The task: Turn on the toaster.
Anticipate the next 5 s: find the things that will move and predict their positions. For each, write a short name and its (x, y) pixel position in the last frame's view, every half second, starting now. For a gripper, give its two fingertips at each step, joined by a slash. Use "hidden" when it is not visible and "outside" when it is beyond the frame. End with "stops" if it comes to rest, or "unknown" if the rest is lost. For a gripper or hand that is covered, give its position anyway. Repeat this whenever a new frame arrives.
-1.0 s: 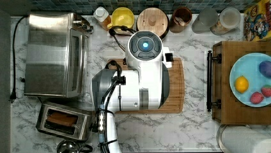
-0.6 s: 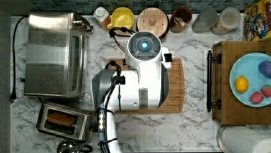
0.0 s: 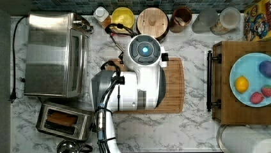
gripper: (135, 69)/(132, 67) (126, 83)/(122, 81) (123, 101)/(119, 100) (114, 107)/(110, 106) (101, 106)/(97, 106) (101, 115)/(97, 115) (107, 125)/(103, 125) (100, 132)/(96, 133) (100, 129)/(96, 129) stops

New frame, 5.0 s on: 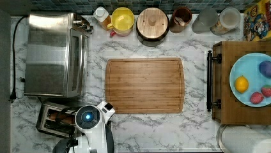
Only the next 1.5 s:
gripper: (99, 128)/(96, 128) (101, 126)/(98, 126) (102, 123)/(98, 123) (102, 123)/(98, 123)

